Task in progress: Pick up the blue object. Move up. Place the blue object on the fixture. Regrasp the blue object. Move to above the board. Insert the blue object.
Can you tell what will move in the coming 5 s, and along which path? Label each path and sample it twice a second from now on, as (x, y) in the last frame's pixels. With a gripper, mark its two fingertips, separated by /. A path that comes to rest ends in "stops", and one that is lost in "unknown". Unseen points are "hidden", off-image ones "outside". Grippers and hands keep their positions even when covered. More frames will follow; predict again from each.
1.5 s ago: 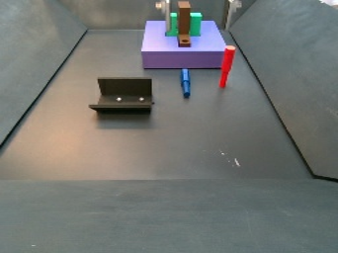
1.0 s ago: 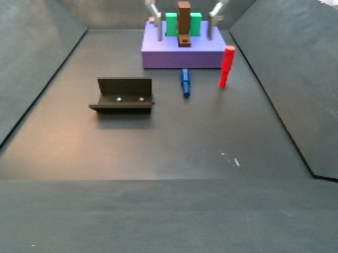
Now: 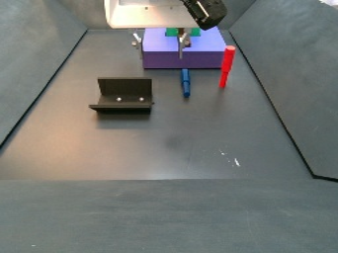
gripper: (141, 56)/(177, 56) (143, 58)/(177, 59) (148, 55)/(181, 56) (161, 62)/(193, 62) (161, 62)/(193, 63) (162, 66)/(193, 67) (164, 70)/(194, 70) (165, 72)/(196, 72) (168, 74)/(198, 74) (174, 75)/(193, 75) (175, 73)/(189, 73)

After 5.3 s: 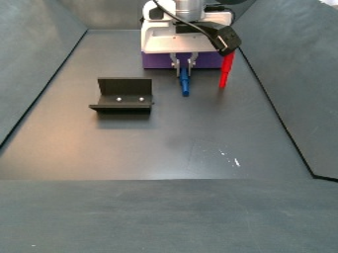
blue stepped peg: (184, 81) (185, 83) (185, 72) (173, 62) (158, 54) (145, 55) (132, 59) (128, 70) (127, 78) stops
gripper: (175, 74)/(188, 74) (175, 76)/(189, 75) (174, 66)/(188, 66) (168, 56)/(183, 56) (151, 43)/(167, 44) (137, 40)/(154, 42) (122, 41)/(141, 43) (114, 49)/(132, 51) (119, 60)/(137, 62) (120, 63)/(138, 65) (117, 64)/(134, 65)

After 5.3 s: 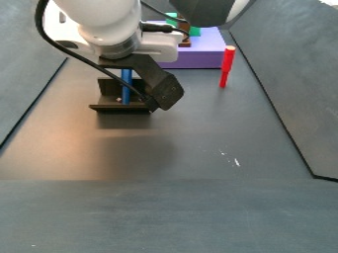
gripper: (116, 64)/(133, 65) (110, 64)/(141, 66) (102, 58)/(141, 59) (97, 39)/(139, 37) (94, 35)/(138, 30) (86, 23)/(133, 21) (80, 24)/(127, 27) (99, 45)/(141, 48) (111, 52)/(153, 54) (108, 56)/(149, 57) (113, 61)/(151, 63)

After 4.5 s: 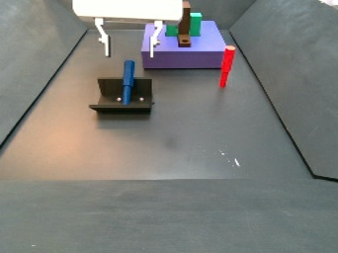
blue stepped peg: (128, 81) (128, 81) (128, 81) (128, 81) (128, 81) (128, 81) (128, 81) (129, 80) (130, 79) (120, 14) hidden
gripper: (108, 56)/(149, 57) (113, 61)/(151, 63) (107, 63)/(145, 65) (111, 70)/(148, 72) (111, 70)/(148, 72) (119, 73)/(136, 74) (119, 73)/(136, 74) (120, 72)/(137, 73) (121, 71)/(138, 72) (108, 2)/(129, 5) outside

